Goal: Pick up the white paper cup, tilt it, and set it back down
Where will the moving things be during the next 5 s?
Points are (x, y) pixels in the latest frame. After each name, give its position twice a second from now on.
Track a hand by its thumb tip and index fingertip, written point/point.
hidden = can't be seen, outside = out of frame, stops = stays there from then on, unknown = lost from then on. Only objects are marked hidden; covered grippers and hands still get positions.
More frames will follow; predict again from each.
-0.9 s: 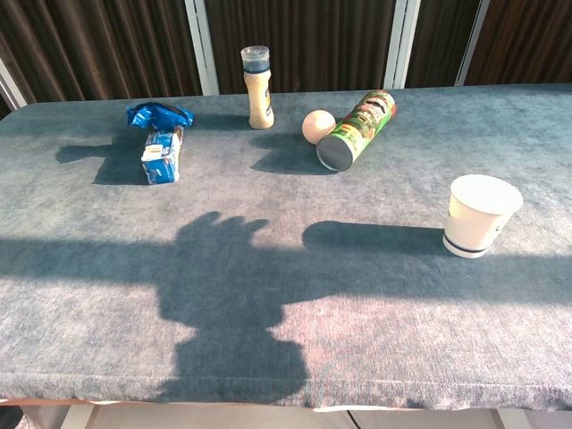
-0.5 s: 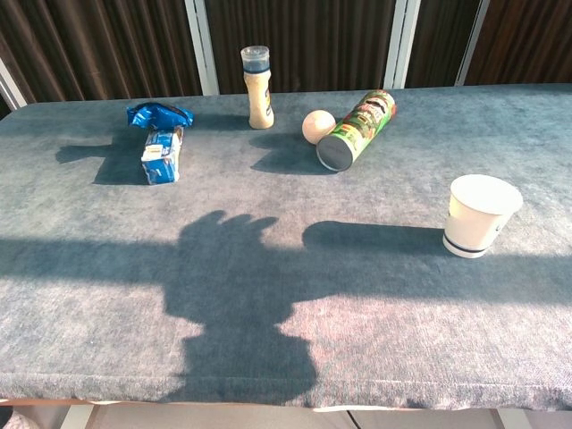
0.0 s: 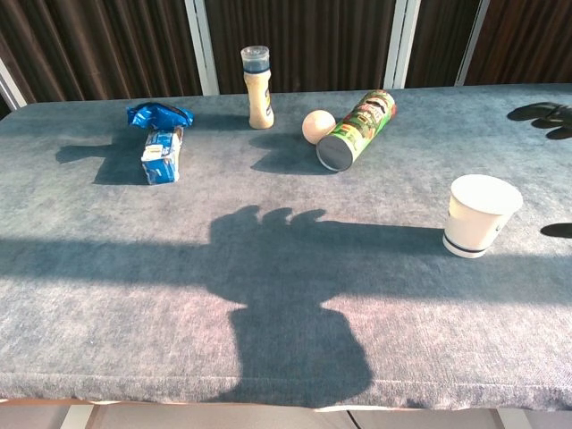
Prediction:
white paper cup: (478, 216) (478, 216) (477, 217) (484, 201) (521, 216) (543, 236) (536, 232) (536, 203) (536, 195) stops
right robot hand: (542, 231)/(509, 116) (480, 251)/(447, 147) (455, 236)/(431, 179) (458, 214)/(441, 184) (506, 236)/(481, 212) (538, 262)/(495, 231) (531, 263)/(463, 195) (551, 242)/(489, 156) outside (567, 236)/(552, 147) (546, 226)/(518, 151)

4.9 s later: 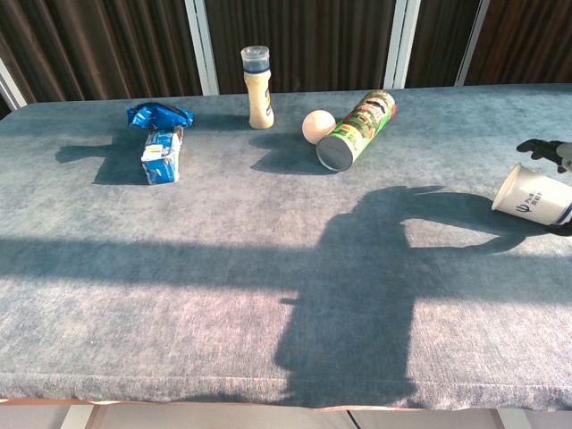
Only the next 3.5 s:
white paper cup: (534, 198) (534, 192) (526, 179) (503, 161) (483, 166) (475, 198) (476, 208) (476, 208)
right robot hand: (546, 229)/(517, 148) (543, 213)/(520, 161) (534, 198)/(508, 147) (520, 167)/(498, 127) (505, 163)/(478, 134) (498, 187)/(459, 161) (510, 173)/(469, 131) (522, 147)/(477, 87)

